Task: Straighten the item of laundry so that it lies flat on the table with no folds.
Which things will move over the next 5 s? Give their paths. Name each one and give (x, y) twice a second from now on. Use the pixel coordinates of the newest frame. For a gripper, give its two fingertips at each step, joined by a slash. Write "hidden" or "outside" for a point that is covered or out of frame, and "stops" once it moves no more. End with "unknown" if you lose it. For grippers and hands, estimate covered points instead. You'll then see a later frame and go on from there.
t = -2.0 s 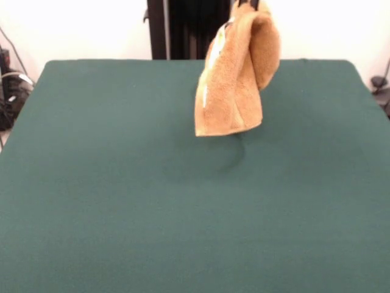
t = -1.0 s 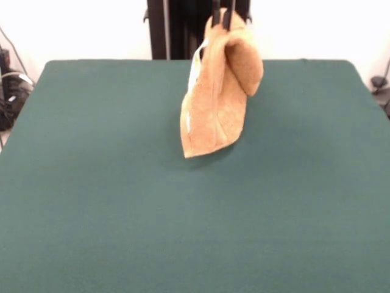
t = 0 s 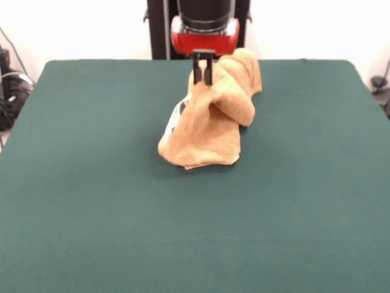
orange towel: (211, 114) (203, 121) (202, 131) (201, 142) (201, 152) (195, 160) (186, 168) stops
gripper: (203, 88)/(203, 88) (196, 96)/(196, 96) (189, 103)/(189, 103) (186, 114)/(186, 114) (192, 131)/(192, 131) (189, 139)/(181, 142) (198, 139)/(173, 149) (198, 138)/(174, 148) (223, 126)/(201, 136) (258, 122)/(239, 131) (259, 129)/(241, 138)

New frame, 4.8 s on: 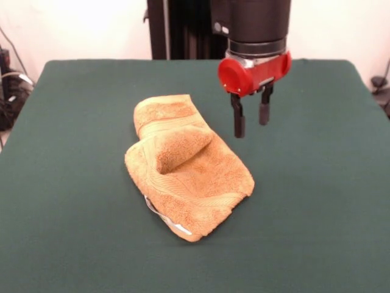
gripper: (263, 126)/(245, 135) (246, 130)/(227, 138) (230, 129)/(211, 136) (228, 127)/(207, 134) (190, 114)/(167, 118) (164, 101)/(140, 98) (156, 96)/(135, 89) (176, 86)/(163, 77) (180, 77)/(170, 69) (211, 77)/(198, 69) (241, 77)/(226, 70)

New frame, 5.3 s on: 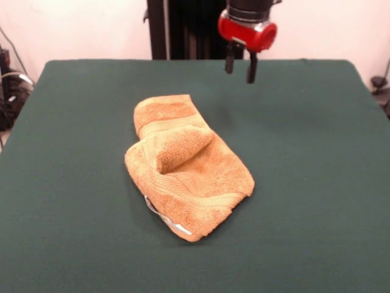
gripper: (246, 81)/(231, 73) (252, 95)/(236, 87) (254, 104)/(236, 95) (220, 108)/(202, 99) (172, 110)/(157, 100) (173, 118)/(157, 108) (189, 121)/(173, 112) (200, 126)/(184, 117) (208, 135)/(192, 127) (208, 141)/(193, 132) (198, 137)/(198, 137)

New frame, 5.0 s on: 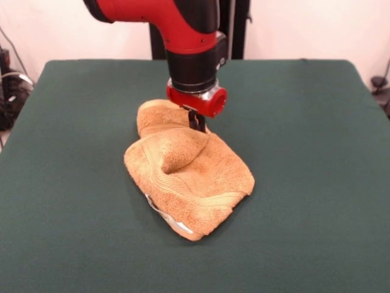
orange towel: (186, 169) (184, 169) (180, 170) (176, 171) (173, 173) (167, 176) (156, 182) (151, 189) (153, 196) (154, 198) (150, 196)
gripper: (198, 137)/(198, 137) (197, 136)/(197, 136) (176, 121)/(176, 121) (159, 116)/(159, 116) (154, 120)/(154, 120) (141, 130)/(141, 130) (126, 140)/(126, 140) (132, 159)/(132, 159) (151, 177)/(151, 177) (153, 179)/(153, 179) (142, 173)/(142, 173)

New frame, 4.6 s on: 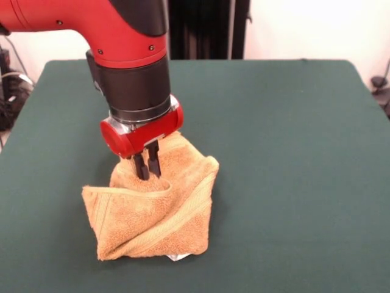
orange towel: (154, 198) (149, 195) (137, 196) (121, 195) (117, 197) (116, 201) (113, 204) stops
gripper: (154, 179)/(154, 179) (136, 170)/(136, 170) (86, 132)/(86, 132) (58, 113)/(58, 113) (72, 130)/(72, 130) (88, 138)/(83, 140) (102, 137)/(75, 145) (103, 137)/(76, 145) (118, 131)/(92, 139) (130, 129)/(106, 136) (136, 134)/(113, 140)

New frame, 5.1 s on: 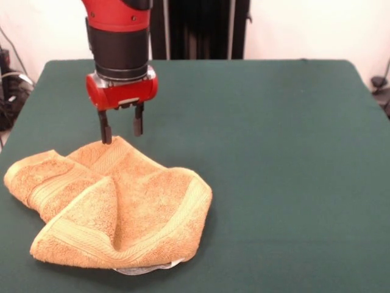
gripper: (136, 135)/(114, 140) (142, 140)/(121, 144) (142, 143)/(120, 146) (142, 144)/(120, 147) (141, 140)/(119, 142) (130, 130)/(107, 131) (124, 126)/(101, 126) (125, 131)/(103, 132) (125, 137)/(104, 139) stops

